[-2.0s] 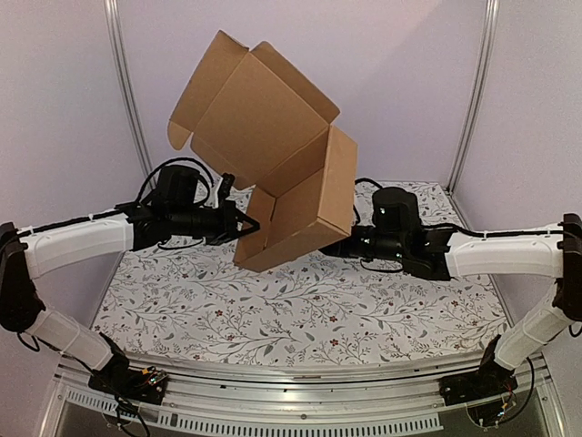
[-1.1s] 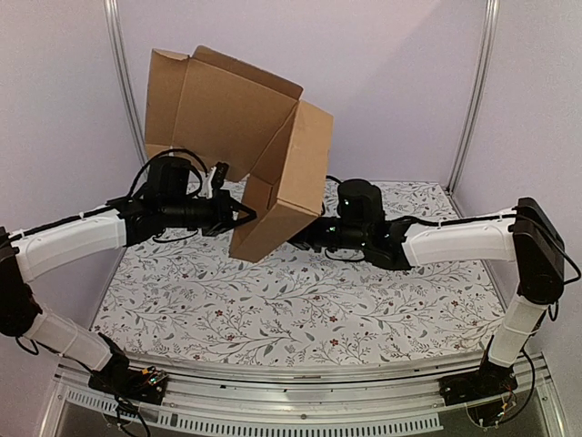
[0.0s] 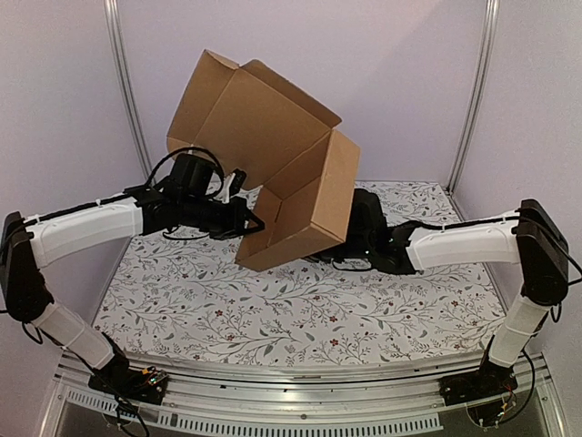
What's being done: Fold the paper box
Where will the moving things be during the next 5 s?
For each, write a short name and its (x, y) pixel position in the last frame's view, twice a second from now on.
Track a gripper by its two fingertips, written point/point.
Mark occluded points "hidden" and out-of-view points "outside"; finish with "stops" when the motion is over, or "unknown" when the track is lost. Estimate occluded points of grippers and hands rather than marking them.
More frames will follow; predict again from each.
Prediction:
brown cardboard box: (266, 157) (275, 181) (283, 207) (289, 227) (293, 239) (293, 239) (293, 239) (293, 239) (291, 240) (289, 242) (286, 249)
robot's left gripper: (261, 226)/(262, 226) (256, 237)/(258, 237) (240, 262)/(241, 262) (233, 276)/(240, 277) (230, 277)/(243, 278) (227, 263)/(244, 264) (206, 227)/(231, 228) (193, 216)/(218, 215) (190, 219)/(216, 218) (191, 208)/(217, 208) (190, 195)/(213, 194)
robot's right gripper: (276, 244)/(280, 246) (344, 265)/(352, 266) (389, 269)/(400, 268) (391, 270)/(403, 269) (385, 272)/(400, 270) (358, 245)/(382, 242) (355, 213)/(382, 211) (347, 200)/(362, 199) (349, 203)/(352, 202) (350, 206)/(350, 206) (350, 211)/(350, 210)

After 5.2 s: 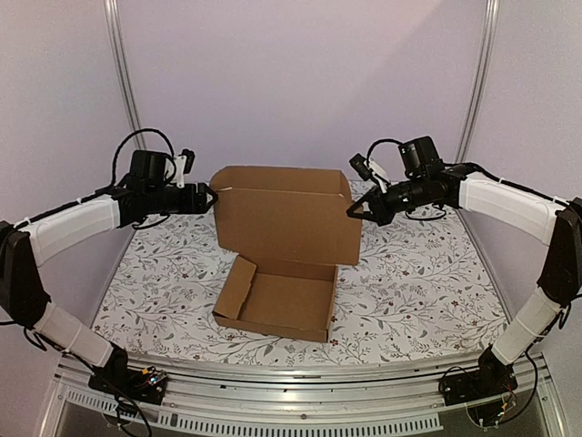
brown cardboard box: (286, 252) (285, 256) (289, 255) (291, 255) (292, 256) (294, 261) (295, 268) (298, 275) (301, 281) (303, 284) (306, 285)
robot's left gripper: (195, 198)/(216, 197) (214, 198)/(225, 198) (218, 200)/(223, 200) (229, 205)/(229, 205) (232, 210)/(233, 210) (234, 226)/(235, 226) (238, 235)/(239, 235) (246, 257)/(247, 257) (246, 271)/(247, 271) (246, 279)/(247, 279) (245, 281)/(245, 282)
robot's right gripper: (349, 213)/(349, 212) (349, 216)/(349, 216) (352, 215)/(352, 215) (353, 215)/(353, 215) (353, 222)/(354, 222) (353, 226)/(353, 226) (352, 233)/(352, 233) (356, 241)/(356, 241) (356, 248)/(356, 248) (354, 249)/(355, 249) (353, 262)/(355, 262)

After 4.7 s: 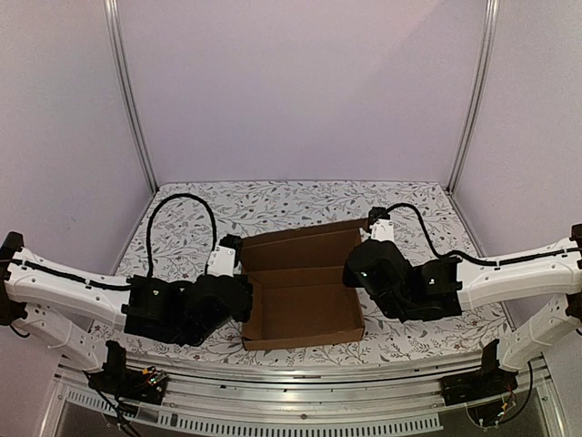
brown cardboard box: (303, 285) (308, 284) (312, 282) (319, 280) stops
robot's left gripper: (246, 279)/(246, 280) (245, 285)/(246, 285) (250, 289)/(251, 289) (262, 293)/(263, 293) (268, 294)/(269, 294) (277, 304)/(278, 304) (277, 305)/(284, 310) (274, 306)/(295, 324) (289, 320)/(309, 343) (266, 266)/(289, 276) (259, 272)/(284, 276)
robot's right gripper: (353, 252)/(353, 252) (356, 284)/(359, 284) (357, 286)/(372, 285) (382, 279)/(395, 274) (351, 225)/(353, 224) (321, 219)/(321, 219) (312, 241)/(313, 241) (311, 256)/(311, 256) (311, 266)/(311, 266) (313, 266)/(314, 265) (329, 238)/(349, 231)

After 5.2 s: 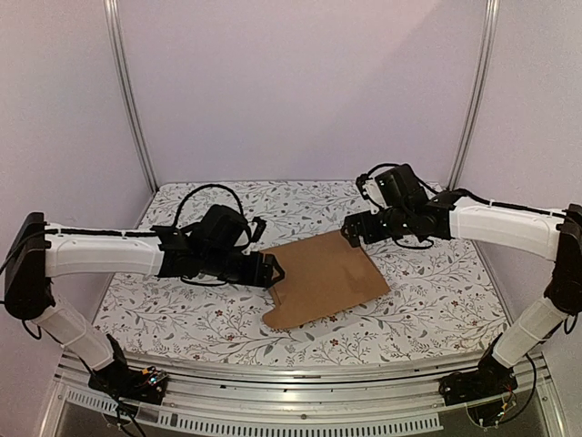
brown cardboard box: (323, 279) (323, 279) (322, 278) (319, 277) (315, 278) (315, 279) (313, 277) (312, 272) (310, 270) (309, 267) (305, 266)
robot's left gripper: (258, 273)/(283, 275) (259, 288)/(282, 283) (263, 291)/(284, 283) (258, 290)/(278, 281) (251, 293)/(271, 279) (256, 290)/(272, 272) (262, 288)/(277, 270) (265, 286)/(279, 268) (269, 279)/(281, 263) (269, 275)/(278, 263) (266, 270)/(273, 258)
robot's right gripper: (343, 231)/(375, 223) (365, 231)/(390, 235) (356, 249)/(371, 256) (357, 249)/(361, 252) (359, 250)/(359, 250) (361, 252)/(361, 252) (364, 253)/(364, 253) (368, 254)/(368, 254) (368, 254)/(368, 254) (368, 255)/(371, 256) (366, 251)/(380, 252)

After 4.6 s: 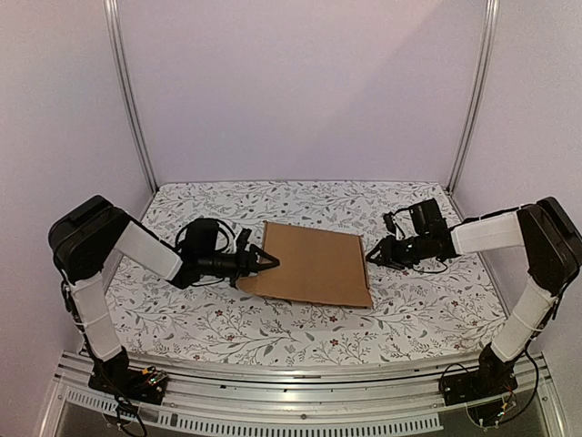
brown cardboard box: (308, 266) (304, 266) (298, 266) (291, 269) (284, 275) (282, 283) (281, 289) (280, 292) (282, 296) (286, 295) (291, 293)
robot's left gripper: (269, 274)/(277, 262) (264, 270)/(270, 258) (257, 265)/(260, 251) (247, 269)/(246, 253) (239, 270)/(235, 254) (236, 274)/(231, 259) (234, 275)/(227, 262) (235, 277)/(228, 265) (237, 280)/(231, 269) (238, 284)/(231, 270) (221, 273)/(225, 262)
robot's right gripper: (368, 258)/(375, 260) (365, 243)/(381, 241) (371, 221)/(385, 207) (371, 271)/(377, 216) (375, 286)/(376, 229) (359, 312)/(353, 271) (354, 301)/(353, 267) (355, 303)/(351, 277) (356, 307)/(351, 289) (357, 307)/(353, 290) (360, 312)/(358, 285)

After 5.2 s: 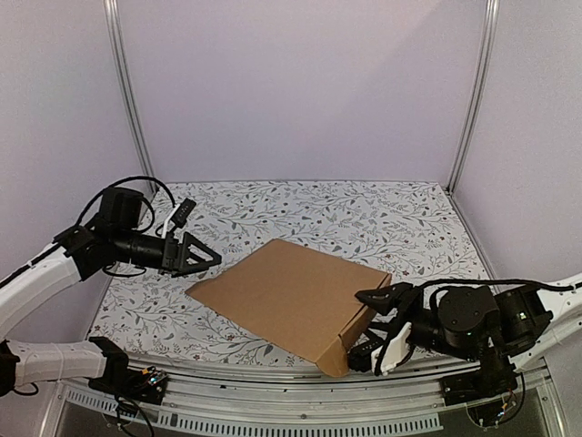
brown cardboard box: (293, 304) (297, 284) (299, 274) (296, 280) (292, 285) (289, 287) stops
robot's left gripper: (208, 265)/(220, 259) (193, 252)/(210, 249) (197, 243)/(219, 242) (210, 238)/(232, 237) (222, 236)/(235, 237) (224, 236)/(232, 237) (218, 245)/(222, 246) (223, 247)/(223, 247) (222, 247)/(223, 247) (220, 247)/(221, 247) (224, 253)/(225, 253)
robot's right gripper: (359, 322)/(357, 294) (353, 316)/(356, 285) (349, 313)/(354, 289) (349, 318)/(352, 297) (346, 321)/(347, 300) (344, 322)/(346, 301) (343, 322)/(345, 301) (343, 323)/(346, 301) (339, 325)/(343, 302) (339, 326)/(342, 303) (340, 330)/(343, 308)

